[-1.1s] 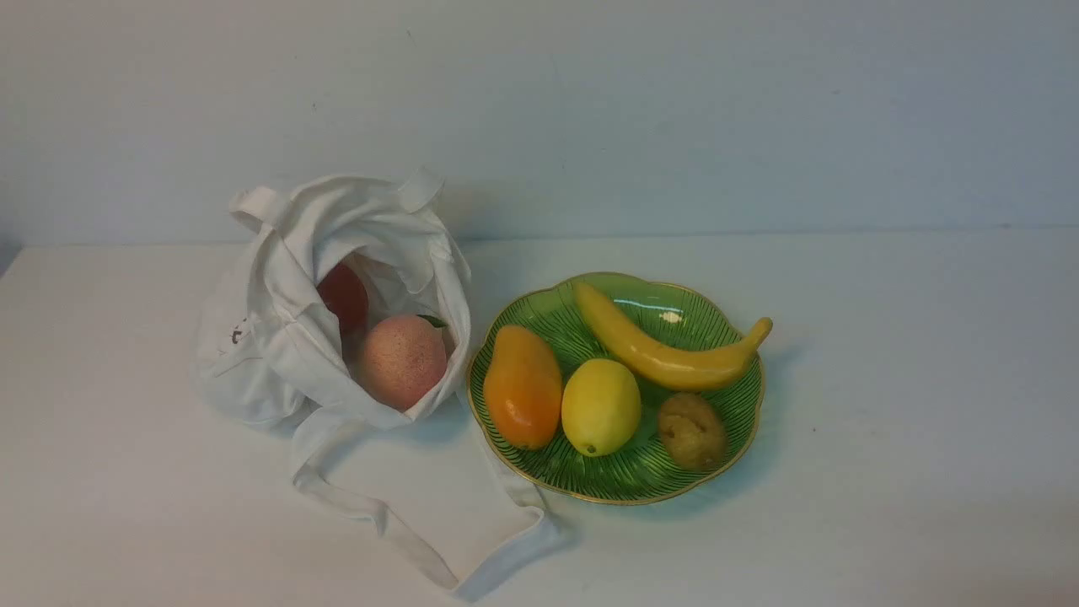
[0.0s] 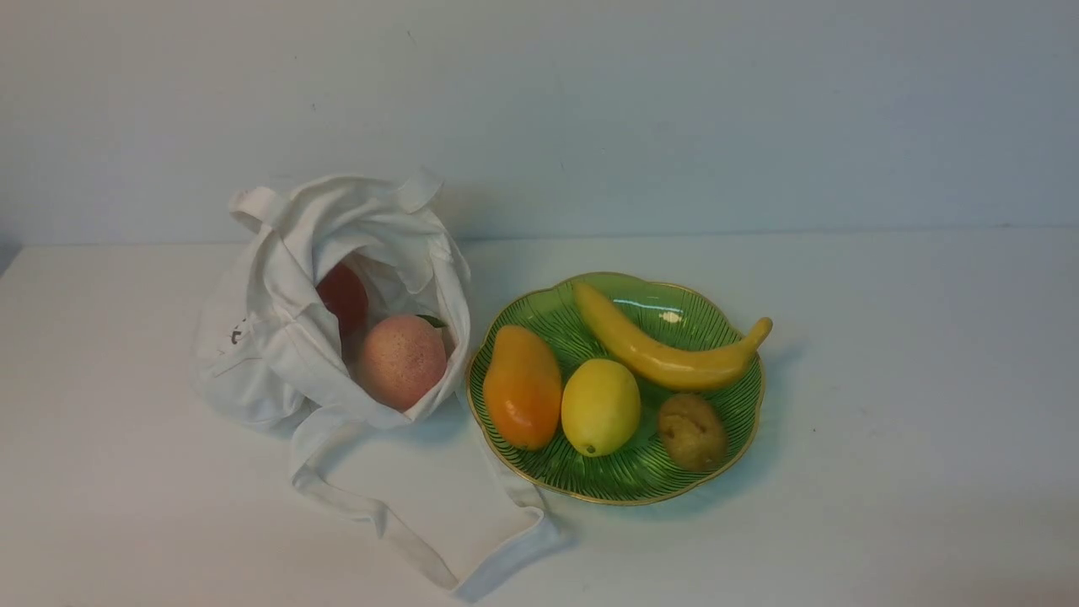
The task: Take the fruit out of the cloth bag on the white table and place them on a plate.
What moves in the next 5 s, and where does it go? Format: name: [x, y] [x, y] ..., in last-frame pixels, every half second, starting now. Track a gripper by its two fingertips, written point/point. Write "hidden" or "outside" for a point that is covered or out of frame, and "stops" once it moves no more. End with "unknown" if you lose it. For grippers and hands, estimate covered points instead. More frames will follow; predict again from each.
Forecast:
pink peach: [403, 361] [403, 361] [403, 361] [403, 361] [403, 361] [403, 361] [390, 359] [380, 365] [368, 328] [544, 332] [575, 312]
white cloth bag: [334, 320] [334, 320] [334, 320] [334, 320] [334, 320] [334, 320] [326, 322] [321, 325] [314, 335] stops
robot's left gripper: outside [99, 566]/[99, 566] outside [96, 402]/[96, 402] [366, 320]/[366, 320] [373, 311]/[414, 340] [373, 316]/[428, 353] [362, 334]/[416, 363] [345, 293]/[406, 318] [509, 286]/[574, 308] [574, 273]/[632, 295]

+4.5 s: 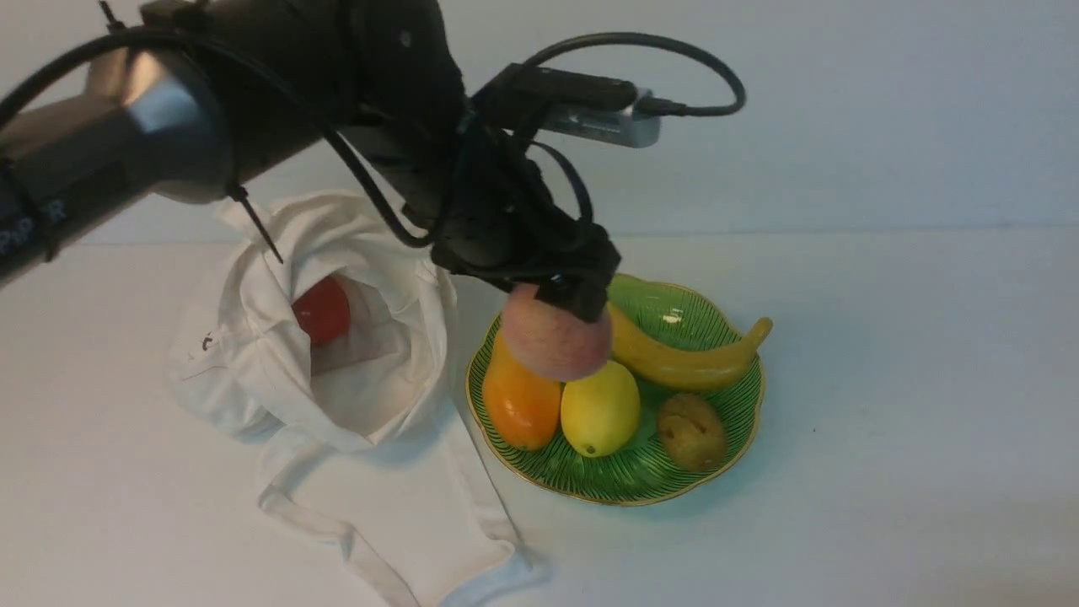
pink peach: [556, 332] [576, 311] [582, 309] [577, 323] stops
robot's left gripper: [531, 284]/[596, 306] [572, 273]/[629, 295] [566, 263]/[622, 287] [557, 244]/[620, 271] [432, 20]/[432, 20] outside outside [66, 570]/[66, 570] outside stops

